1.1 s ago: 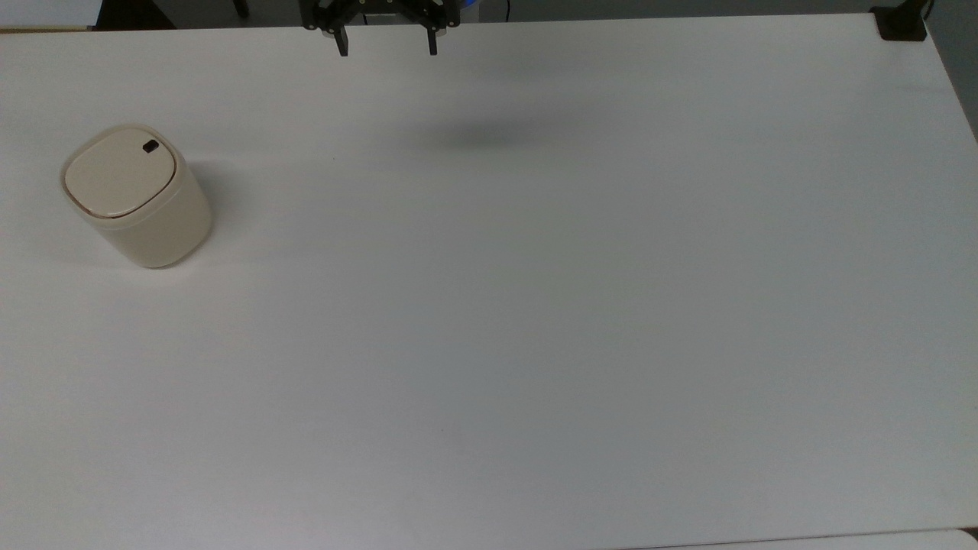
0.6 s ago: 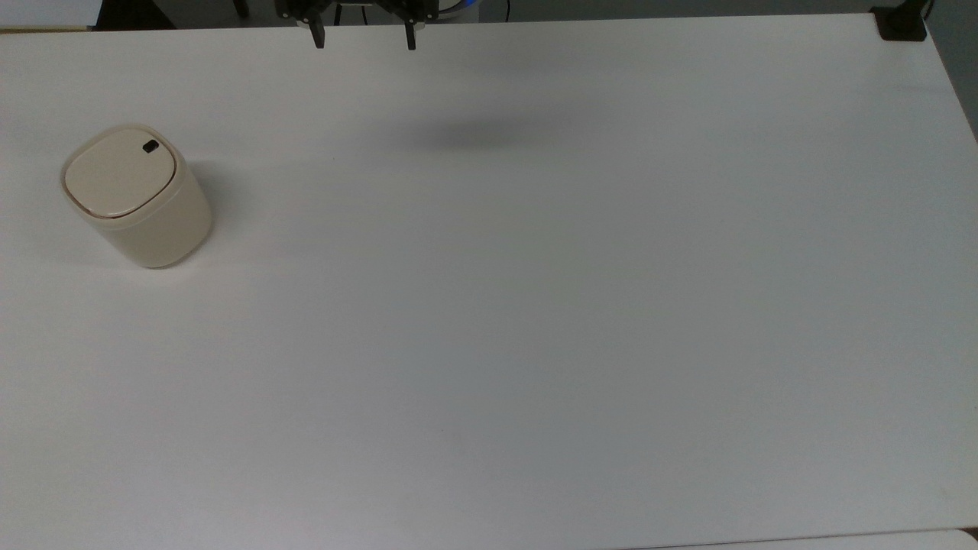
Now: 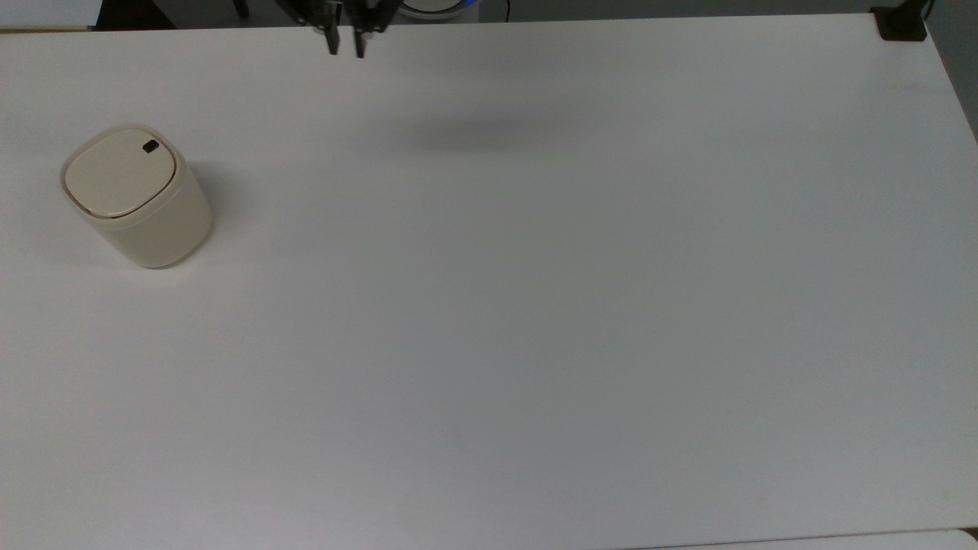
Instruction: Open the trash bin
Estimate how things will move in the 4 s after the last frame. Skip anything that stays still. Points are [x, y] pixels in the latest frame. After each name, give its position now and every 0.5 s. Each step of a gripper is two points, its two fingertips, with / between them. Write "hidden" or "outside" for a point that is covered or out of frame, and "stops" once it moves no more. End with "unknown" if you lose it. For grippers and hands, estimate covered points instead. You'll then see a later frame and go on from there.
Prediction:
beige trash bin lid: [119, 173] [119, 173] [120, 173] [121, 174] [121, 174] [121, 175] [120, 175] [111, 172] [72, 169]
gripper: [331, 50]/[358, 53] [211, 99]/[212, 100] [111, 132]/[111, 132] [135, 176]/[136, 177] [138, 178]/[138, 178] [138, 178]/[138, 178] [138, 179]/[139, 179] [145, 163]/[149, 166] [246, 74]/[297, 90]

